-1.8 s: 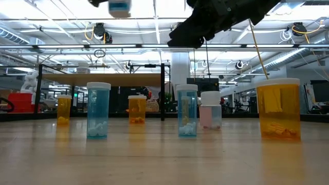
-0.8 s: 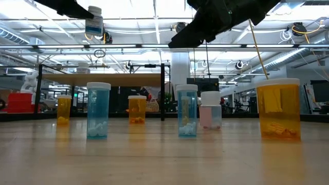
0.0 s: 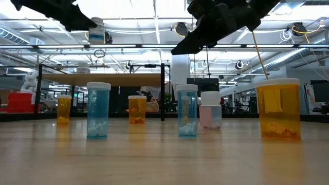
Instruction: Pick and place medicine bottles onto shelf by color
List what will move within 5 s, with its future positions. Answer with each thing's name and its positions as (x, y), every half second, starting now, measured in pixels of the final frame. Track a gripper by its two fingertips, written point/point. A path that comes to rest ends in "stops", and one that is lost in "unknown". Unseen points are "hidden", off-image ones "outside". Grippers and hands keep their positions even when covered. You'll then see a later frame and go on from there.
white bottle with blue label: (97, 31) hidden hidden hidden hidden hidden hidden (136, 0) (134, 0) (131, 0) (128, 1)
robot's left gripper: (96, 29)/(97, 26) (105, 18)/(103, 13) outside outside outside outside outside outside outside (124, 7)/outside (124, 10)/outside
robot's right gripper: (178, 47)/(173, 53) outside/(155, 4) outside outside outside outside outside outside/(139, 5) (136, 5)/(135, 18) outside/(135, 11) outside/(135, 9)

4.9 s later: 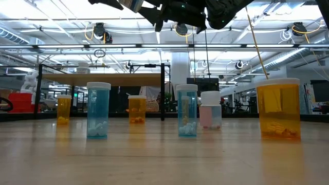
white bottle with blue label: (128, 1) (126, 2) (118, 5) (100, 18) (89, 34) (77, 50) (70, 62) (70, 65) stops
robot's left gripper: (124, 10)/outside (126, 7)/outside (119, 10)/outside (97, 23)/(106, 15) (76, 39)/(87, 37) (68, 56)/(79, 57) (62, 62)/(75, 65) (63, 66)/(76, 68) (62, 65)/(76, 68) (63, 65)/(75, 68) (65, 64)/(77, 67)
robot's right gripper: outside/(135, 8) outside/(135, 9) (137, 10)/(136, 26) (163, 29)/(161, 39) (187, 21)/(185, 29) (193, 14)/(191, 21) stops

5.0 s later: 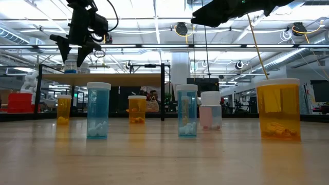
robot's left gripper: (65, 64)/(77, 67) (65, 64)/(78, 67) (65, 64)/(79, 67) (72, 42)/(84, 44) (101, 15)/(109, 10) (116, 21)/(121, 16) (128, 21)/(127, 13) (133, 16)/(132, 9) (129, 24)/(126, 17) (126, 35)/(123, 30) (128, 32)/(125, 28)
robot's right gripper: (193, 14)/(191, 21) (193, 14)/(191, 21) (193, 14)/(191, 21) (192, 14)/(191, 20) (191, 7)/(190, 16) (192, 18)/(193, 31) (198, 39)/(201, 52) (190, 40)/(192, 54) (184, 62)/(186, 71) (185, 84)/(186, 88) (183, 90)/(184, 94)

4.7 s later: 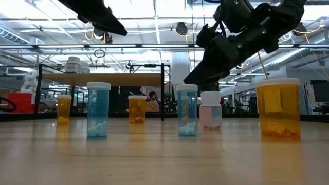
small orange pill bottle: (185, 110) (185, 110) (185, 110) (179, 96) (170, 72) (163, 52) (157, 34) (151, 27) (145, 20) (138, 24) (133, 36)
robot's left gripper: (127, 34)/(124, 30) (128, 33)/(125, 28) (128, 33)/(125, 28) (128, 33)/(125, 28) (127, 33)/(124, 28) (114, 13)/(110, 5) (106, 21)/(101, 14) (110, 35)/(106, 30) (107, 48)/(105, 43) (108, 40)/(108, 36) (117, 20)/(120, 17)
robot's right gripper: (186, 83)/(186, 88) (182, 95)/(182, 99) (181, 98)/(181, 101) (181, 98)/(181, 100) (171, 63)/(172, 67) (157, 33)/(158, 37) (156, 25)/(158, 28) (158, 13)/(160, 16) (149, 5)/(151, 9) (134, 20)/(136, 23) (134, 28)/(135, 31)

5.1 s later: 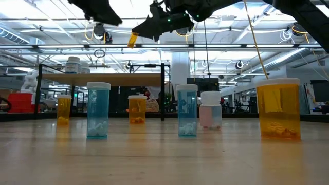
small orange pill bottle: (133, 39) (133, 40) (131, 38) (131, 38) (131, 31) (135, 22) (140, 13) (145, 4) (145, 5) (144, 7) (144, 9)
robot's left gripper: (119, 26)/(123, 25) (129, 43)/(134, 44) (131, 43)/(134, 44) (131, 43)/(133, 44) (130, 40)/(132, 39) (140, 22)/(142, 18) (142, 14)/(144, 10) (149, 12)/(151, 9) (148, 14)/(149, 11) (147, 17)/(149, 12) (135, 12)/(137, 4)
robot's right gripper: (134, 31)/(135, 33) (132, 31)/(133, 33) (132, 30)/(132, 33) (132, 29)/(133, 33) (142, 26)/(143, 35) (130, 34)/(132, 40) (138, 16)/(139, 23) (137, 12)/(138, 17) (138, 14)/(138, 18) (139, 18)/(139, 21) (141, 22)/(141, 25)

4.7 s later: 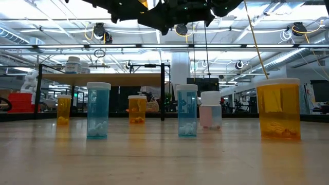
small orange pill bottle: (143, 7) (145, 9) (145, 11) (145, 11) (145, 12) (140, 17) (132, 23) (117, 35) (107, 51) (102, 66) (103, 69)
robot's left gripper: (145, 17)/(148, 10) (132, 4)/outside (147, 8)/outside (148, 10)/(150, 5) (147, 11)/(149, 7) (147, 12)/(148, 9) (137, 20)/(140, 17) (118, 33)/(122, 32) (103, 50)/(108, 50) (102, 66)/(107, 66) (103, 69)/(108, 69)
robot's right gripper: (139, 19)/(140, 22) (141, 23)/(141, 26) (141, 23)/(141, 26) (141, 24)/(141, 27) (141, 25)/(141, 28) (142, 26)/(142, 31) (152, 37)/(153, 43) (164, 29)/(163, 35) (164, 30)/(163, 36) (164, 30)/(163, 35) (163, 34)/(163, 39)

